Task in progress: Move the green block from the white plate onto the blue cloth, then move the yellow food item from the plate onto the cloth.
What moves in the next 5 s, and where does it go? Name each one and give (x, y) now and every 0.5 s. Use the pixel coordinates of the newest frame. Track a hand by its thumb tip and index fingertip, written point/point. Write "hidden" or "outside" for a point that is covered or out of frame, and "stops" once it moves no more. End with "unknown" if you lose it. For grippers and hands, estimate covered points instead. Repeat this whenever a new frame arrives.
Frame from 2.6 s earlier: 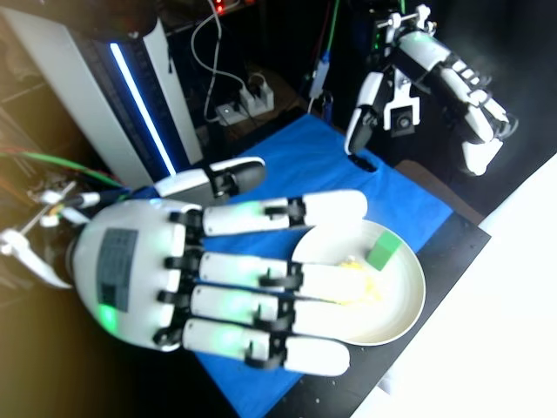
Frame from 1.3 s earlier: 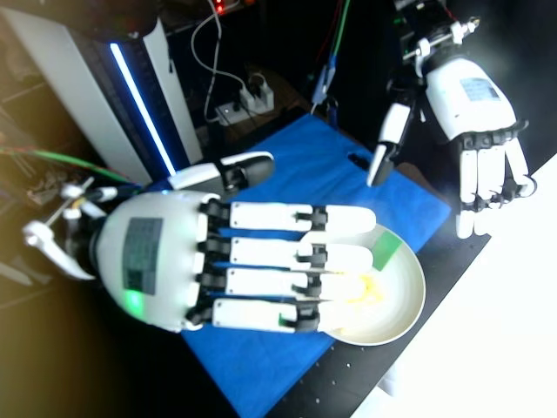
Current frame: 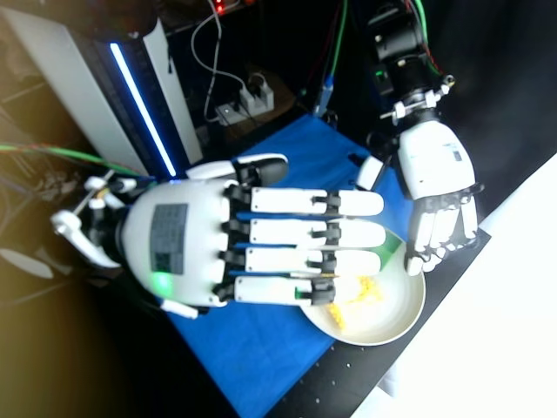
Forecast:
green block: (383, 250) (383, 250) (383, 250) (383, 248) (381, 238) (371, 254) (372, 257) (372, 257) (372, 257) (371, 259) (374, 255)
left robot hand: (285, 165)/(380, 203) (284, 162)/(380, 201) (284, 159)/(380, 199) (284, 155)/(381, 197) (285, 153)/(382, 192) (286, 153)/(383, 191) (287, 153)/(382, 188) (287, 152)/(381, 186) (287, 150)/(380, 181) (284, 143)/(380, 176) (283, 140)/(381, 172)
right robot hand: (359, 209)/(413, 272) (362, 216)/(407, 266) (366, 223)/(401, 260) (372, 227)/(396, 251) (386, 219)/(392, 231) (380, 199)/(405, 240) (366, 203)/(402, 258) (361, 219)/(393, 269) (357, 236)/(387, 275) (360, 243)/(387, 282) (362, 239)/(391, 279)

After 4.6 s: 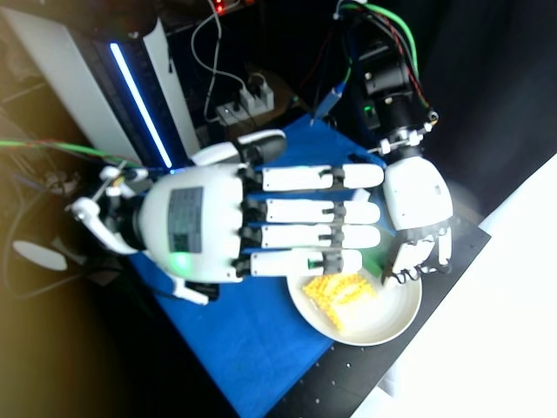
green block: (371, 259) (375, 254) (380, 248) (385, 243) hidden hidden hidden hidden hidden (281, 179) (281, 179)
left robot hand: (283, 141)/(380, 175) (283, 139)/(381, 172) (283, 138)/(381, 168) (284, 136)/(382, 165) (285, 137)/(382, 167) (284, 136)/(380, 171) (284, 135)/(382, 174) (284, 135)/(384, 175) (284, 135)/(384, 173) (284, 135)/(384, 169) (296, 180)/(391, 219)
right robot hand: (360, 244)/(387, 284) (362, 237)/(392, 278) (364, 231)/(397, 273) (366, 225)/(401, 267) (350, 198)/(392, 238) (324, 178)/(345, 202) (299, 169)/(314, 191) (279, 164)/(293, 188) (273, 164)/(289, 190) (268, 161)/(285, 192) (277, 143)/(299, 193)

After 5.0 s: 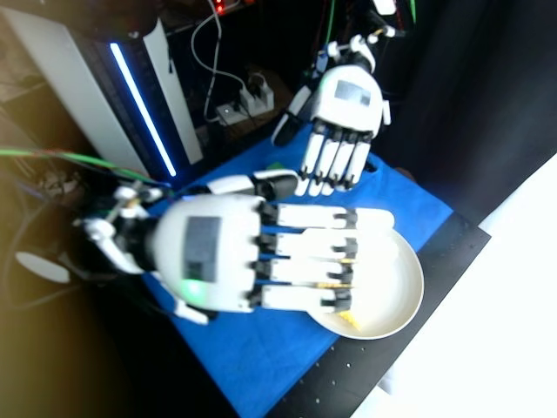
yellow noodle piece: (344, 293) hidden hidden hidden hidden hidden hidden hidden hidden (315, 221) (294, 217)
left robot hand: (296, 180)/(391, 219) (316, 215)/(427, 257) (330, 243)/(431, 273) (338, 260)/(426, 281) (340, 266)/(421, 283) (339, 270)/(414, 285) (333, 275)/(397, 292) (335, 274)/(374, 284) (331, 260)/(371, 268) (311, 210)/(359, 227) (288, 195)/(332, 209)
right robot hand: (277, 143)/(299, 193) (331, 152)/(389, 196) (341, 144)/(430, 183) (348, 139)/(451, 172) (353, 138)/(462, 167) (354, 138)/(464, 166) (343, 138)/(452, 171) (346, 139)/(454, 172) (349, 145)/(456, 182) (354, 153)/(458, 194) (355, 156)/(455, 199)

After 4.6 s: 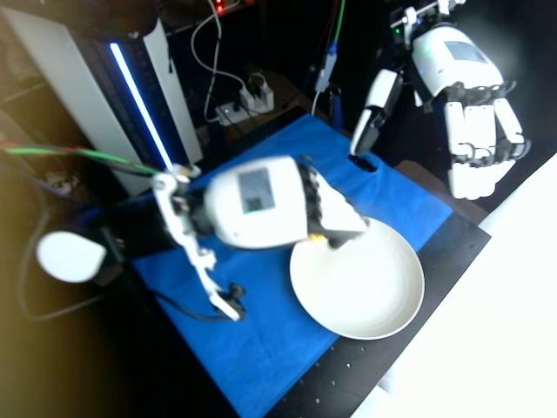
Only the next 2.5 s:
yellow noodle piece: (315, 221) (289, 216) (264, 212) (265, 221) hidden hidden
left robot hand: (306, 200)/(357, 219) (283, 194)/(325, 206) (259, 187)/(294, 193) (258, 173)/(320, 161) (255, 165)/(333, 149) (252, 161)/(341, 145)
right robot hand: (355, 154)/(459, 196) (355, 157)/(454, 200) (354, 159)/(449, 204) (352, 161)/(444, 205) (336, 148)/(425, 182) (321, 135)/(406, 159)

